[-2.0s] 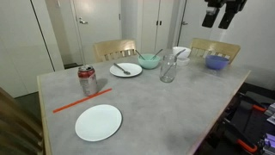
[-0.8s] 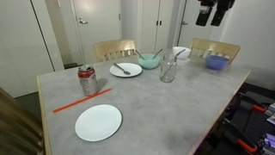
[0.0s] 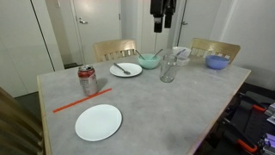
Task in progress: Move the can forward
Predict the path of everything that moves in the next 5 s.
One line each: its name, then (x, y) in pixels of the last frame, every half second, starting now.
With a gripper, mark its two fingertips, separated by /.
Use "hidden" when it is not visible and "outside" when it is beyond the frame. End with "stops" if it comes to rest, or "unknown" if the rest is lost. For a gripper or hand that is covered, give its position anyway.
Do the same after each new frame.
red and silver soda can: (88, 81) (88, 81) (88, 81) (88, 81) (88, 81) (88, 81) (88, 81) (81, 82) (79, 82) stops
gripper: (167, 27)/(159, 31) (147, 38)/(142, 44) (133, 48)/(131, 55) (124, 57)/(125, 64) (119, 57)/(120, 65) (109, 60)/(111, 69) (96, 65)/(100, 73) (83, 65)/(87, 73) (78, 62)/(82, 71) (75, 67)/(79, 76) (76, 68)/(78, 75)

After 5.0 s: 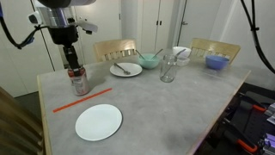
red and silver soda can: (79, 81) (90, 74) (101, 67) (111, 66) (120, 76) (138, 84) (157, 90) (155, 93) (144, 94) (138, 94) (135, 95)
orange straw: (83, 100) (83, 100) (83, 100) (83, 101) (84, 103) (88, 108) (90, 111) stops
gripper: (76, 68)/(78, 75) (83, 64)/(84, 70) (97, 52)/(96, 58) (109, 55)/(108, 61) (118, 66)/(117, 72) (135, 71)/(137, 77) (158, 76)/(166, 83) (152, 78)/(164, 85) (136, 77)/(149, 85) (130, 80)/(141, 87) (128, 79)/(139, 87)

